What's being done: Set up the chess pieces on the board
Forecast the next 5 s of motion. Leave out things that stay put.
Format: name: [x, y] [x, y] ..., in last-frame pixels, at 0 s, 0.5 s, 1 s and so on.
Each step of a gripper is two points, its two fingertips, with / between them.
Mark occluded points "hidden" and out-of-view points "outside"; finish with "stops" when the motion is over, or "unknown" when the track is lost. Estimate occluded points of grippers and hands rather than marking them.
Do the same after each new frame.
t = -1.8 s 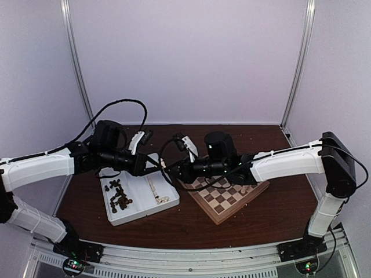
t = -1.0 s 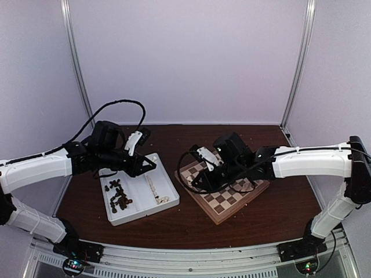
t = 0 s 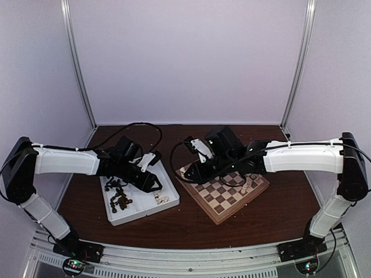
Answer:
white chess bishop: [183, 171] [175, 166] [173, 164] [171, 163] [206, 180] hidden hidden hidden hidden hidden [231, 200]
white chess knight: [183, 175] [175, 170] [172, 168] [169, 166] [157, 175] [157, 179] [155, 182] [154, 185] stops
robot's left gripper: [154, 184]/[161, 188] [156, 171]/[163, 181] [167, 165]/[171, 175] [170, 169]/[171, 171] [154, 185]/[155, 186] [155, 185]/[156, 186] [154, 184]/[157, 186] [152, 177]/[156, 180] stops
robot's right gripper: [185, 176]/[187, 175] [177, 170]/[179, 170] [172, 168]/[174, 168] [174, 171]/[175, 171] [214, 182]/[216, 181] [240, 188]/[241, 186] [239, 192]/[240, 190] [237, 197]/[238, 195] [237, 200]/[238, 198] stops

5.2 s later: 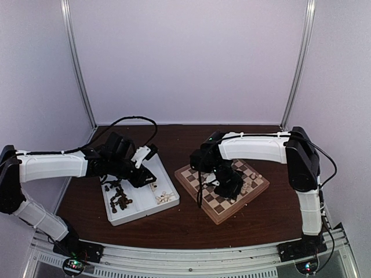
robot's left gripper: [152, 176]/[155, 180] [151, 175]/[155, 178] [151, 175]/[155, 179] [148, 177]/[154, 183] [144, 176]/[151, 183] [141, 169]/[149, 177] stops
robot's right gripper: [236, 199]/[238, 194] [232, 200]/[238, 190] [226, 196]/[233, 186] [225, 180]/[234, 173] [228, 187]/[235, 184] [225, 195]/[232, 191] [227, 199]/[232, 196] [232, 198]/[234, 197] stops

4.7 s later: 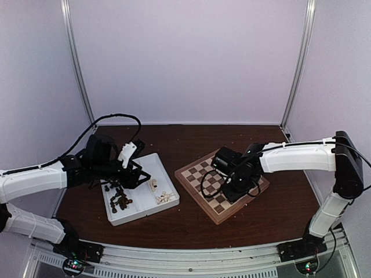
white chess knight: [154, 184] [154, 184] [154, 184] [154, 184] [154, 184] [154, 184] [154, 185] hidden [177, 170] hidden hidden
robot's left gripper: [141, 169]/[150, 177] [141, 168]/[150, 177] [138, 173]/[152, 182] [151, 172]/[160, 175] [150, 180]/[156, 182] [153, 183]/[157, 183] [154, 184]/[159, 185] [153, 178]/[156, 179] [172, 176]/[174, 178] [177, 171]/[179, 173] [179, 171]/[181, 174]
robot's right gripper: [230, 197]/[233, 195] [226, 199]/[238, 192] [219, 173]/[229, 167] [213, 169]/[220, 165] [213, 173]/[220, 169] [214, 173]/[221, 169] [214, 173]/[221, 169] [211, 173]/[219, 169] [185, 166]/[193, 164] [178, 168]/[186, 168] [177, 170]/[183, 170]

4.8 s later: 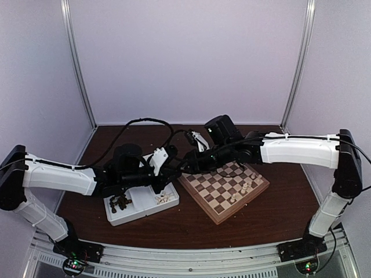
white chess knight: hidden hidden hidden [218, 169] [253, 168] [253, 175] hidden [253, 182] stops
robot's left gripper: [179, 171]/[180, 174] [180, 173]/[181, 176] [177, 169]/[181, 176] [167, 161]/[175, 172] [154, 158]/[168, 171] [151, 160]/[165, 172] [152, 159]/[167, 171] [152, 160]/[167, 172] [153, 160]/[168, 172] [154, 160]/[169, 171] [156, 176]/[163, 182]
robot's right gripper: [177, 170]/[184, 170] [178, 171]/[182, 171] [181, 172]/[181, 172] [223, 159]/[224, 159] [258, 168]/[259, 168] [257, 173]/[258, 173] [254, 178]/[255, 178] [253, 179]/[254, 179] [253, 180]/[256, 179] [254, 168]/[259, 167] [250, 164]/[255, 163]

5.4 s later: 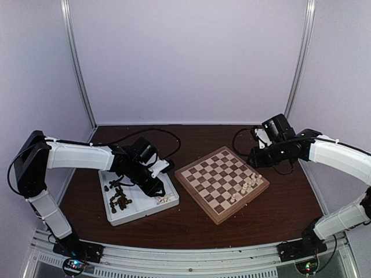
white chess rook: [168, 196] [168, 196] [168, 195] [167, 193] [164, 188] [162, 183] [164, 180] [170, 181] stops
white chess pawn: [163, 195] hidden hidden [164, 196] [161, 192] [159, 187] [160, 184] [167, 186] [169, 185] stops
robot's left gripper: [160, 190]/[164, 194] [161, 195]/[165, 199] [162, 197]/[164, 199] [161, 192]/[163, 193] [158, 191]/[159, 192] [156, 184]/[157, 185] [156, 185]/[157, 186] [163, 185]/[163, 186] [164, 181]/[165, 183] stops
robot's right gripper: [247, 162]/[252, 161] [246, 162]/[250, 161] [245, 161]/[250, 161] [236, 159]/[240, 159] [208, 166]/[212, 164] [193, 161]/[197, 160] [183, 162]/[188, 159] [174, 168]/[179, 164] [172, 178]/[175, 174] [172, 178]/[173, 177] [173, 178]/[173, 177]

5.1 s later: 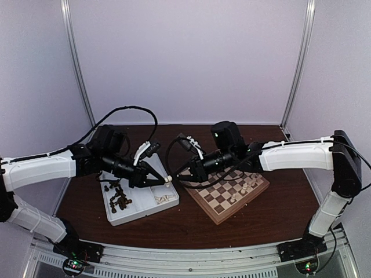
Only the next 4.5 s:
white chess rook: [169, 179] [182, 179] [198, 181] hidden hidden hidden [219, 208] stops
white chess pawn: [167, 183] [161, 183] [154, 178] [151, 175] [151, 175] [151, 175] [151, 175] [152, 175] [157, 156] [163, 133]
robot's left gripper: [163, 181]/[164, 182] [159, 184]/[160, 185] [149, 175]/[150, 176] [148, 174]/[149, 175] [148, 174]/[149, 175] [148, 174]/[149, 175] [148, 174]/[149, 175] [149, 174]/[150, 175] [154, 148]/[156, 148] [158, 131]/[160, 131]
robot's right gripper: [173, 178]/[173, 177] [181, 179]/[182, 178] [209, 192]/[210, 190] [222, 204]/[223, 203] [219, 204]/[220, 202] [219, 208]/[220, 206] [217, 211]/[221, 206] [206, 202]/[215, 191] [174, 164]/[184, 156] [173, 150]/[181, 143]

